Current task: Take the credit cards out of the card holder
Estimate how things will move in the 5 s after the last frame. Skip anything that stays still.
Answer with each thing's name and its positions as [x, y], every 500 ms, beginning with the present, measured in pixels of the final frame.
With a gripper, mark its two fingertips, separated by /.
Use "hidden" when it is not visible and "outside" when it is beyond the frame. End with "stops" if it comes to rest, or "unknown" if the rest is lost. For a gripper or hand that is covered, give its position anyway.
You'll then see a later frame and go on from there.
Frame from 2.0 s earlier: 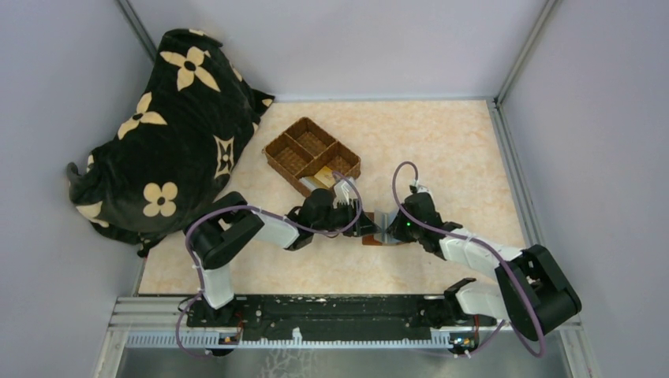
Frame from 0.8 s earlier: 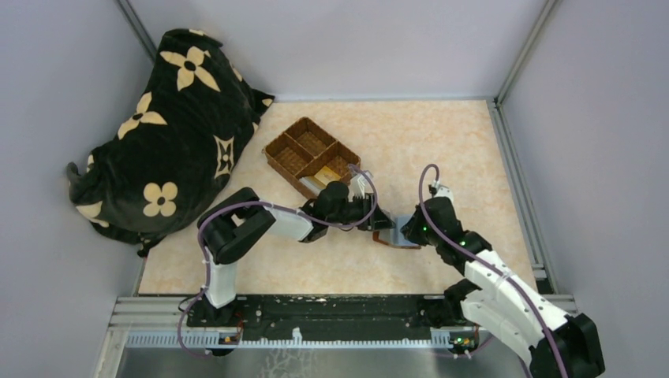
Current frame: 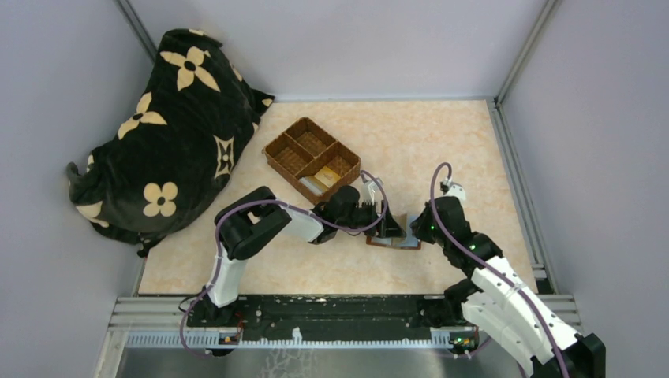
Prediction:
robot's left gripper: [394, 232]/[405, 234] [394, 235]/[406, 238] [388, 233]/[403, 236] [391, 232]/[404, 234] [396, 237]/[401, 237] [400, 241]/[400, 241] [394, 241]/[394, 241] [391, 240]/[391, 240] [392, 236]/[397, 235] stops

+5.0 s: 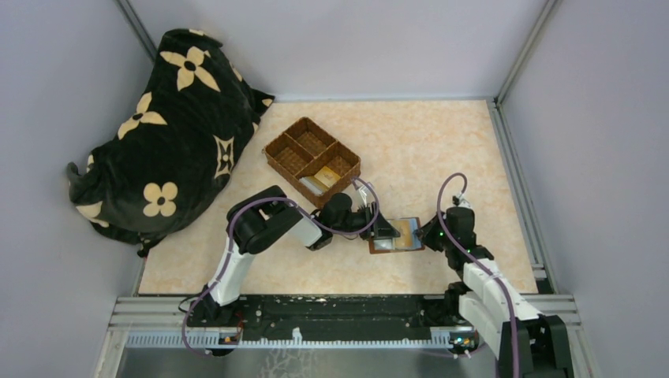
gold credit card: [402, 235] [399, 236] [394, 236] [386, 237] [377, 238] [371, 236] [375, 227] [382, 222] [394, 208] [399, 209] [401, 211]
robot's left gripper: [394, 235]/[399, 233] [394, 236]/[394, 236] [389, 238]/[389, 238] [382, 239]/[382, 239] [373, 240]/[373, 240] [366, 238]/[366, 238] [369, 231]/[369, 231] [376, 225]/[376, 225] [365, 205]/[375, 208] [325, 170]/[342, 174] [328, 175]/[340, 181]
robot's right gripper: [415, 232]/[415, 232] [412, 234]/[412, 234] [410, 234]/[410, 234] [407, 233]/[407, 233] [406, 232]/[406, 232] [408, 232]/[408, 232] [391, 213]/[397, 213] [386, 218]/[387, 218] [396, 208]/[396, 208] [402, 207]/[402, 207] [404, 209]/[404, 209]

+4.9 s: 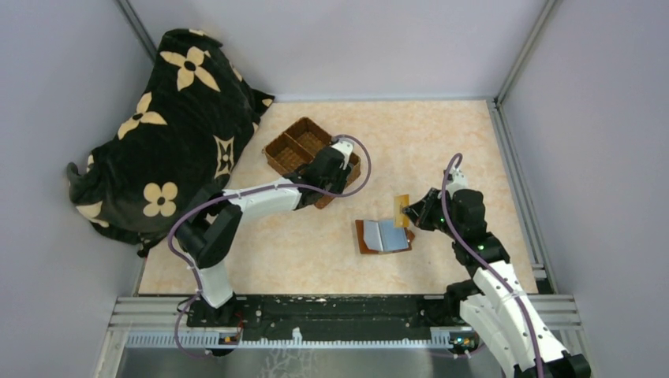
gold credit card: [401, 211] [401, 211] [401, 212] [401, 210] [382, 200] [360, 196] [349, 211] [346, 220] [342, 225] stops
wicker basket with compartments: [313, 162] [306, 165] [310, 181] [314, 207] [315, 216] stops
robot's left gripper: [326, 174]/[340, 181] [338, 181]/[338, 181] [343, 199]/[343, 199] [348, 235]/[348, 235] [340, 237]/[354, 246] [308, 218]/[331, 223] [290, 222]/[315, 224] [290, 223]/[315, 225] [290, 224]/[314, 226] [289, 228]/[314, 230] [315, 234]/[315, 234]
robot's right gripper: [404, 209]/[404, 209] [405, 209]/[405, 209] [405, 210]/[405, 210] [405, 209]/[405, 209] [401, 190]/[401, 190] [356, 194]/[356, 194] [349, 206]/[349, 206] [352, 213]/[352, 213] [350, 216]/[350, 216] [338, 226]/[345, 220] [351, 201]/[351, 201]

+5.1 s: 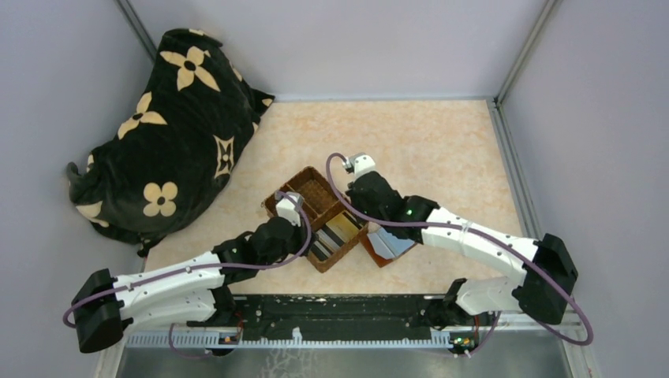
brown card holder: [389, 242] [389, 242] [389, 242] [389, 242] [389, 242] [389, 242] [389, 242] [389, 242] [385, 239] [378, 234] [371, 229]
gold credit card: [343, 226] [339, 224] hidden [315, 203] stops
wicker basket with compartments: [316, 218] [314, 217] [303, 210] [294, 197] [291, 192] stops
robot's left gripper: [317, 235]/[317, 235] [309, 225]/[327, 229] [298, 225]/[319, 228] [295, 227]/[317, 230] [334, 239]/[334, 239] [371, 239]/[375, 241] [377, 254]/[391, 258] [359, 261]/[374, 260] [363, 251]/[380, 249] [367, 241]/[368, 241] [345, 228]/[358, 228]
robot's right gripper: [354, 205]/[354, 205] [353, 245]/[353, 245] [334, 242]/[334, 242] [316, 225]/[316, 225] [357, 201]/[357, 201] [395, 228]/[400, 228] stops

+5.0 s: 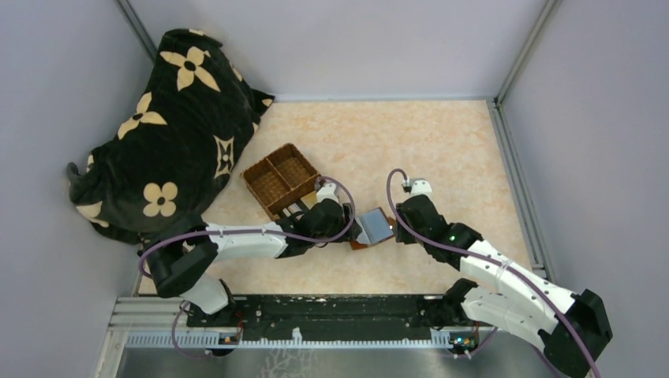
robot's left gripper: [344, 229]/[360, 228] [355, 236]/[355, 236] [374, 229]/[374, 229] [355, 251]/[355, 251] [358, 253]/[358, 253] [373, 253]/[373, 253] [357, 232]/[357, 232] [354, 241]/[354, 241] [357, 241]/[357, 241] stops
robot's right gripper: [396, 228]/[403, 227] [397, 227]/[397, 227] [395, 227]/[395, 227] [392, 226]/[392, 226] [383, 228]/[388, 228] [383, 230]/[385, 229] [383, 230]/[385, 230] [382, 230]/[383, 230] [376, 229]/[377, 229] [384, 227]/[384, 227] [387, 230]/[387, 230]

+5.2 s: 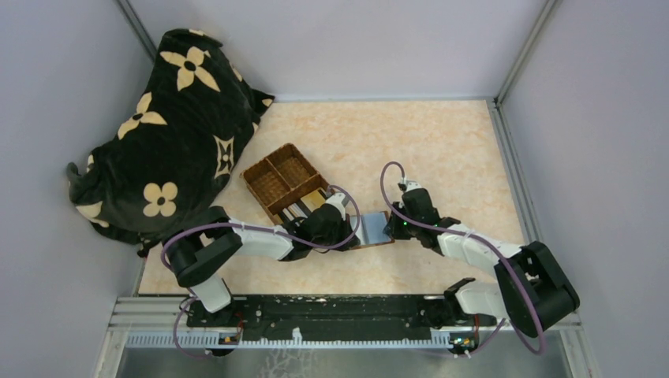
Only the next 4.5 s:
brown card holder: [366, 230] [363, 230] [363, 231] [363, 232] [363, 233] [362, 233] [360, 233] [356, 235] [355, 233] [370, 216]
robot's left gripper: [359, 242]/[359, 242] [360, 243]/[360, 243] [360, 243]/[360, 243] [360, 243]/[360, 243] [359, 244]/[359, 244] [359, 244]/[359, 244] [360, 245]/[360, 245] [359, 245]/[359, 245] [351, 250]/[351, 250] [338, 251]/[338, 251]
robot's right gripper: [385, 230]/[385, 230] [372, 228]/[374, 228] [365, 235]/[367, 235] [367, 231]/[370, 231] [380, 227]/[382, 228] [378, 229]/[380, 229] [371, 231]/[374, 231] [361, 237]/[366, 237] [364, 237]/[364, 237] [375, 220]/[375, 220]

